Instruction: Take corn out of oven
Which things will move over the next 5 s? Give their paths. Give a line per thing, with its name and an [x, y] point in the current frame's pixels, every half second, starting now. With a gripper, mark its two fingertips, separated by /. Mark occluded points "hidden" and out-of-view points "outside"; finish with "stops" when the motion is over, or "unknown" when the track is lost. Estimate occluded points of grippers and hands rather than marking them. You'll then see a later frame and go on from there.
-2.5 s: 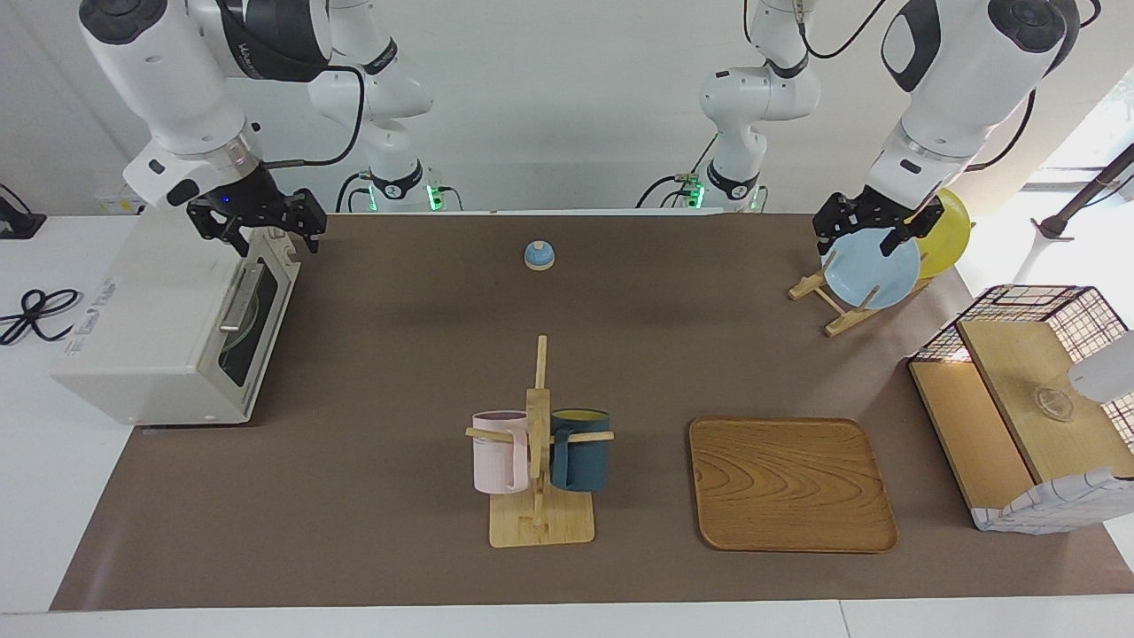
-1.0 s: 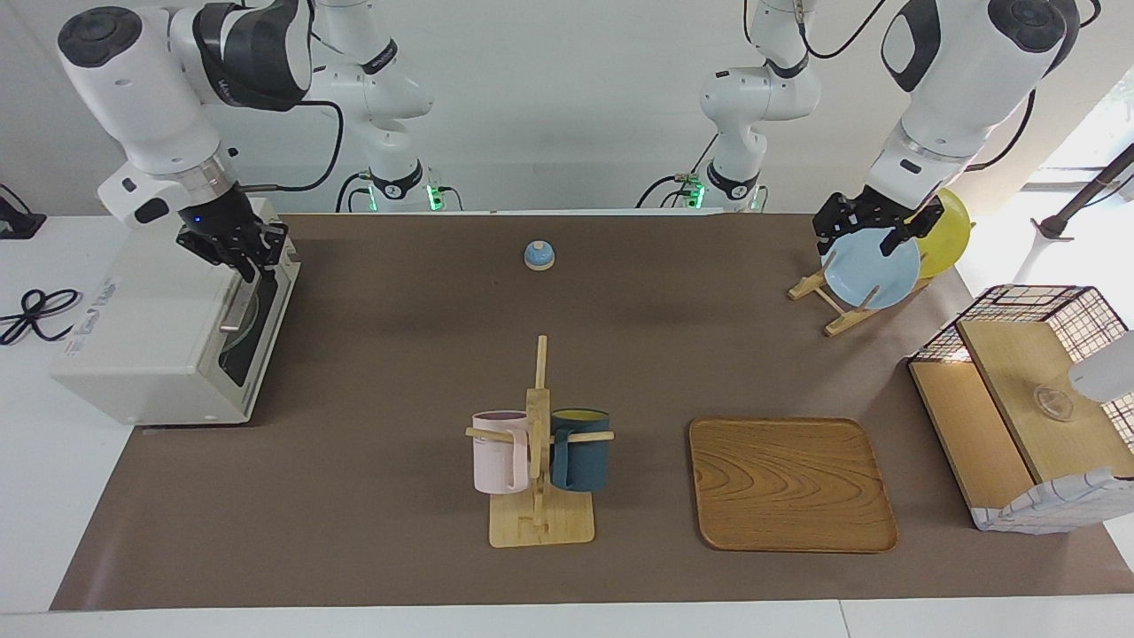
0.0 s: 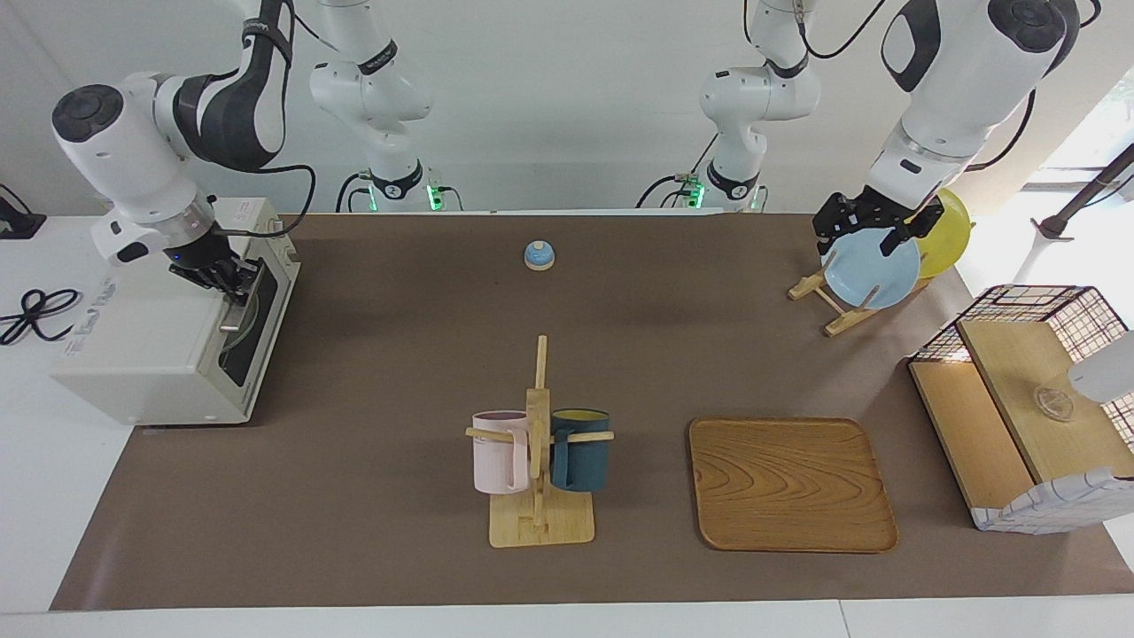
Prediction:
toaster oven door: [253, 324] [259, 325] [271, 327] [286, 332] [304, 344] [312, 349] stops
robot's right gripper: [239, 300]/[240, 300] [243, 300]/[243, 300] [272, 305]/[272, 305] [327, 327]/[327, 327] [356, 351]/[356, 351] [361, 358]/[361, 358] [353, 343]/[379, 343] [297, 308]/[324, 312] [294, 317]/[317, 320] [298, 321]/[311, 322] [307, 319]/[310, 319]

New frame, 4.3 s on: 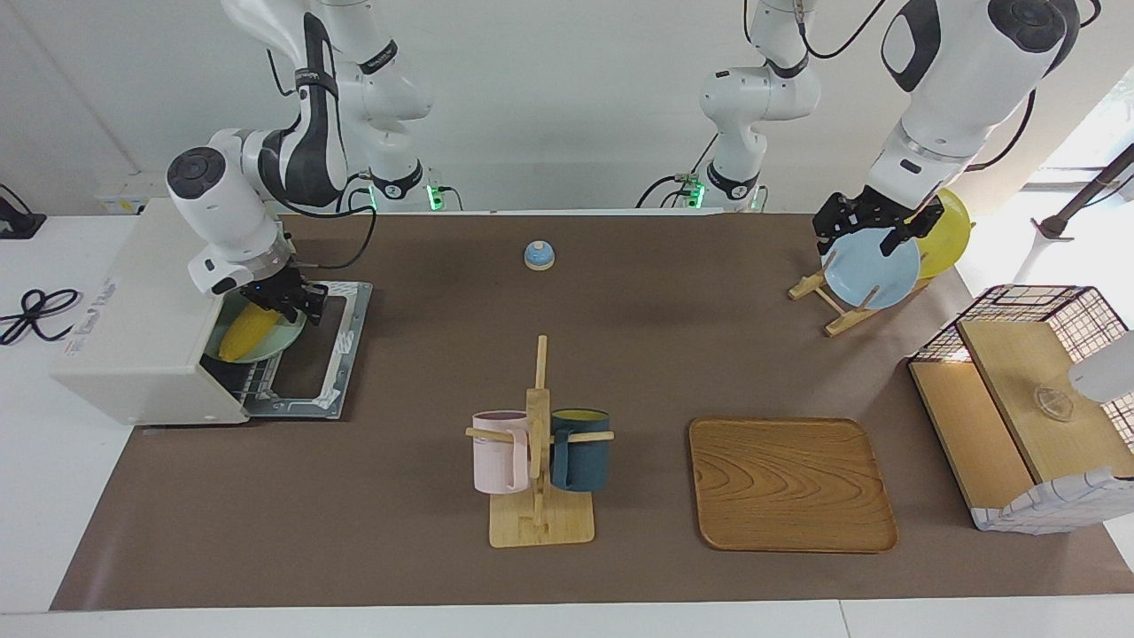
light green plate: [253, 323] [257, 321] [298, 322] [362, 326] [468, 320] [508, 326] [530, 333] stops
yellow corn cob: [253, 323] [257, 321] [293, 321] [356, 324] [464, 315] [506, 322] [530, 330] stops
robot's left gripper: [826, 251]/[885, 251] [826, 251]/[885, 251] [826, 251]/[885, 251] [826, 251]/[885, 251] [826, 251]/[885, 251] [828, 251]/[887, 250] [828, 251]/[886, 251] [819, 254]/[878, 255] [710, 266]/[767, 277] [575, 294]/[625, 308] [515, 305]/[559, 321]
robot's right gripper: [294, 319]/[316, 322] [303, 321]/[310, 321] [342, 312]/[345, 312] [409, 312]/[411, 312] [517, 315]/[519, 315] [567, 329]/[568, 329] [572, 333]/[586, 336] [511, 327]/[511, 327] [401, 354]/[401, 354] [369, 356]/[369, 357] [359, 352]/[360, 352]

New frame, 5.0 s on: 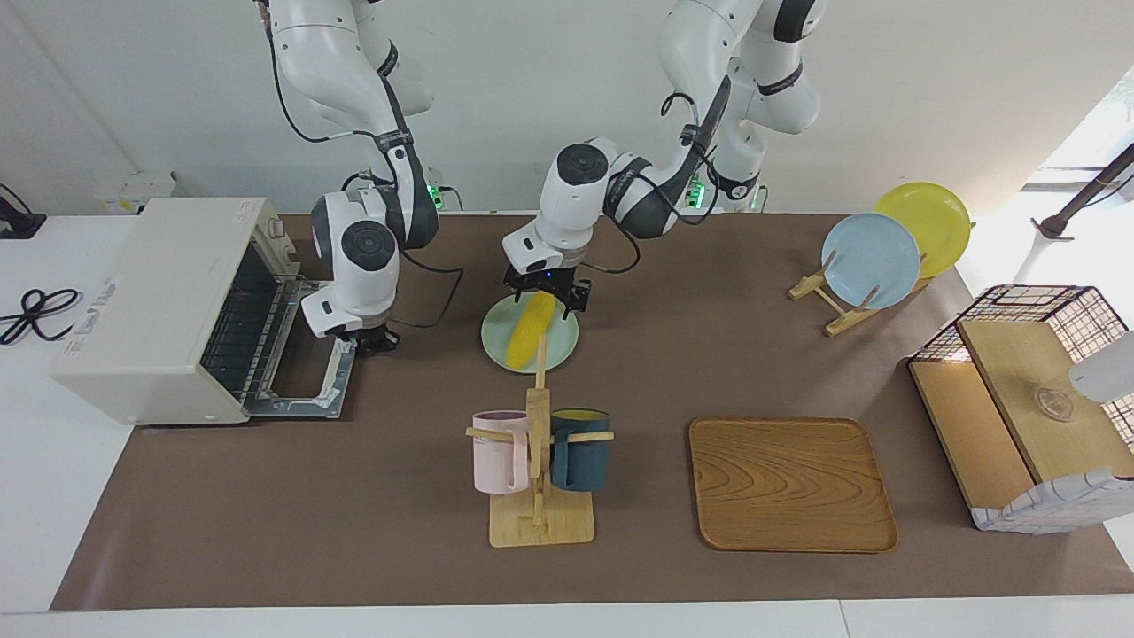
toaster oven door: [312, 349] [298, 337] [267, 328] [254, 324] stops
yellow corn cob: [530, 330] [530, 330] [530, 330] [528, 333] [539, 340] [621, 363] [741, 405] [807, 466] [803, 489] stops
robot's left gripper: [518, 304]/[562, 319] [508, 315]/[550, 331] [507, 317]/[550, 332] [508, 317]/[545, 331] [527, 332]/[552, 339] [584, 334]/[613, 338] [744, 384]/[773, 384] [788, 455]/[817, 454] [784, 478]/[813, 477] [774, 473]/[823, 473] [829, 395]/[883, 392]
robot's right gripper: [359, 352]/[360, 352] [341, 330]/[341, 330] [261, 295]/[262, 296] [246, 291]/[247, 291] [263, 259]/[264, 259] [284, 250]/[309, 250] [281, 241]/[345, 239] stops

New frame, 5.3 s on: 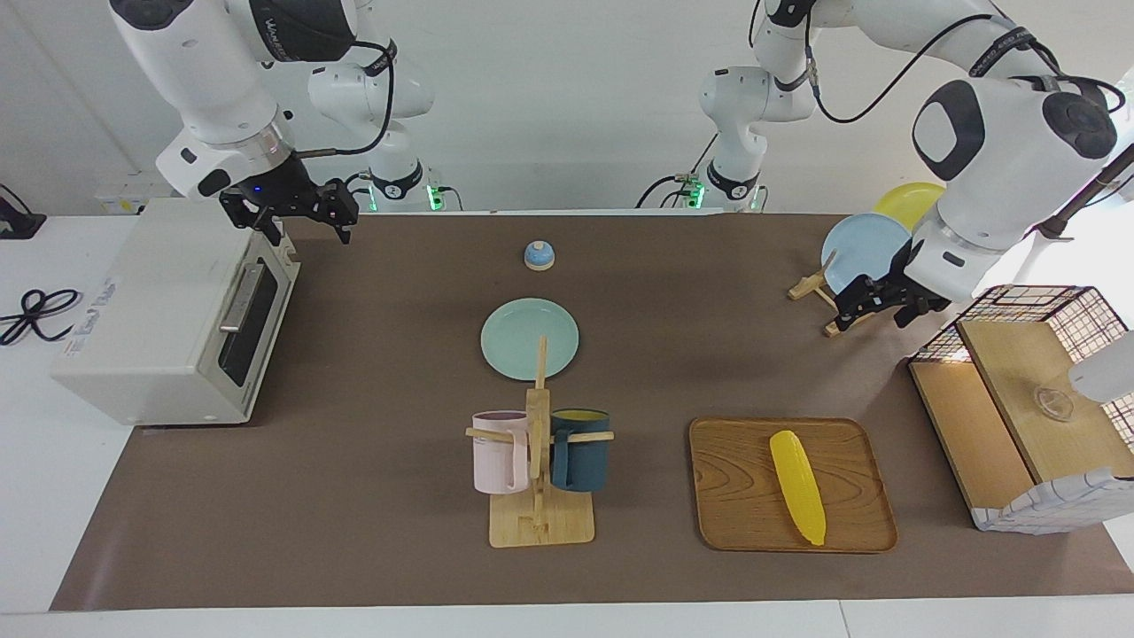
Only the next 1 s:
robot's left gripper: [845, 325]/[900, 321] [833, 262]/[887, 260] [817, 252]/[874, 250]

